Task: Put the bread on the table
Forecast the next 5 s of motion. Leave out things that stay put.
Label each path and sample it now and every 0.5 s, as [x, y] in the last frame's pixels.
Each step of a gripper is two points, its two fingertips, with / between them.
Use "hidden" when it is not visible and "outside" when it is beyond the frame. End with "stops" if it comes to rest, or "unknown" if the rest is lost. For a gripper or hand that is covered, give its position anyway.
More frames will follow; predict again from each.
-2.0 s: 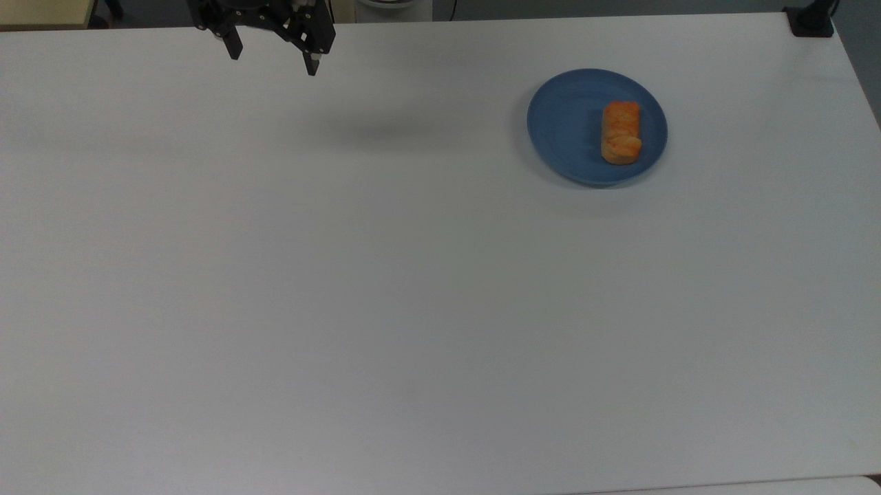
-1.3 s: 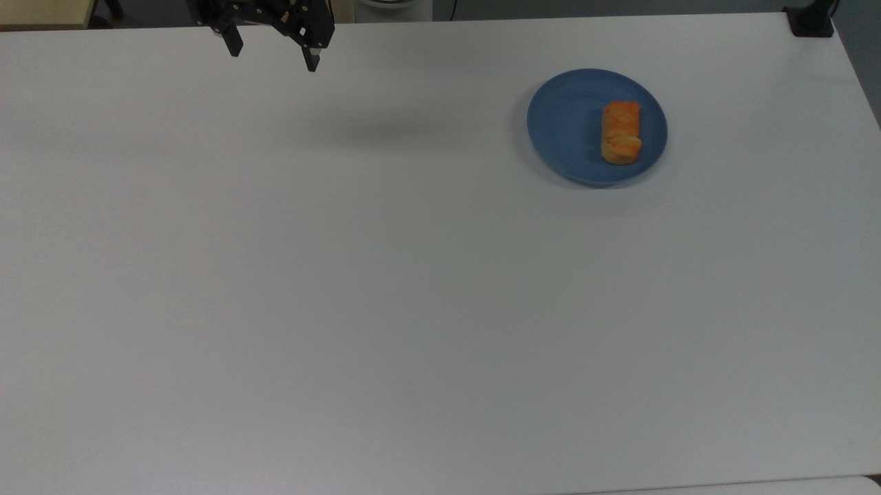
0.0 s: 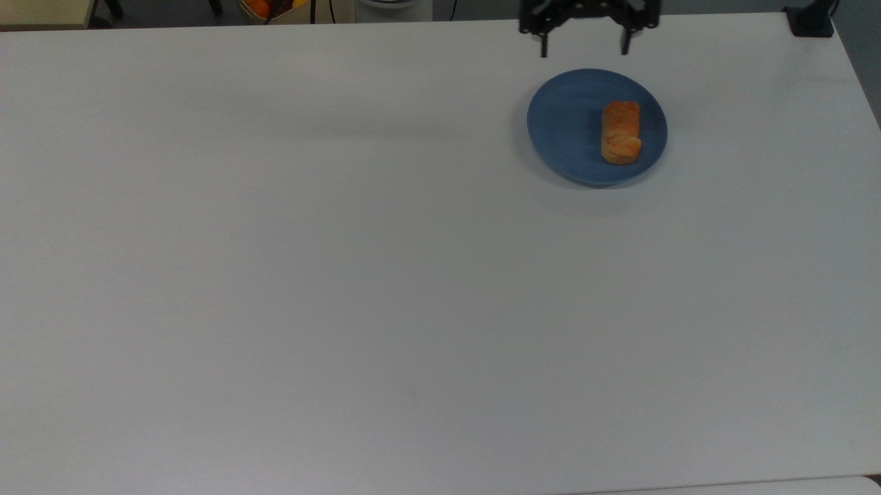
gripper: [543, 51]/[616, 49] [603, 75]/[671, 71] [615, 98]/[677, 95] [615, 106]/[675, 105] [611, 114]/[670, 114] [607, 121]/[665, 122] [605, 124]/[662, 125] [600, 127]/[657, 128] [594, 127]/[640, 129] [609, 142]/[630, 142] [619, 141]/[629, 141]

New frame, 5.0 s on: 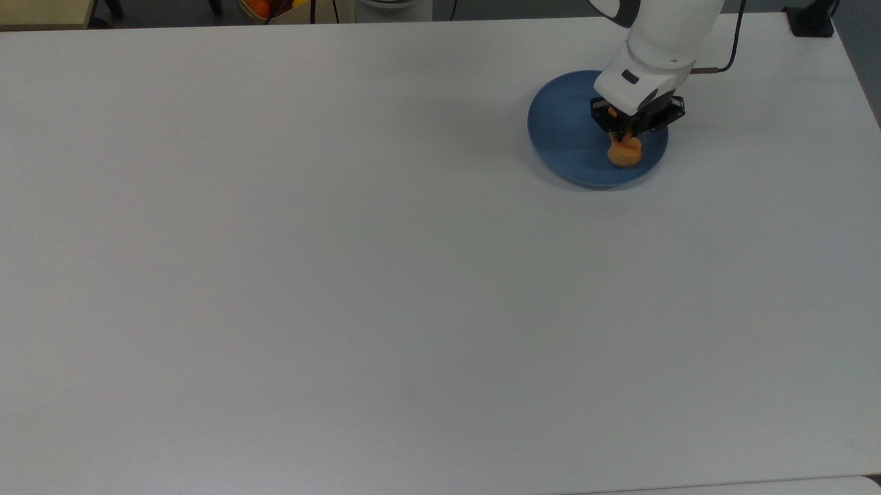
golden-brown bread: [624, 135] [607, 105] [533, 86] [409, 99] [331, 116] [316, 131] [314, 136] [315, 137] [317, 141] [325, 143] [332, 146]
gripper: [620, 140]/[629, 140] [608, 111]/[616, 111] [529, 89]/[537, 89] [402, 102]/[411, 102] [324, 121]/[332, 121] [308, 135]/[315, 136] [309, 141]/[317, 141] [309, 141]/[316, 141] [307, 146]/[314, 146] [294, 148]/[333, 146] [284, 152]/[340, 149]

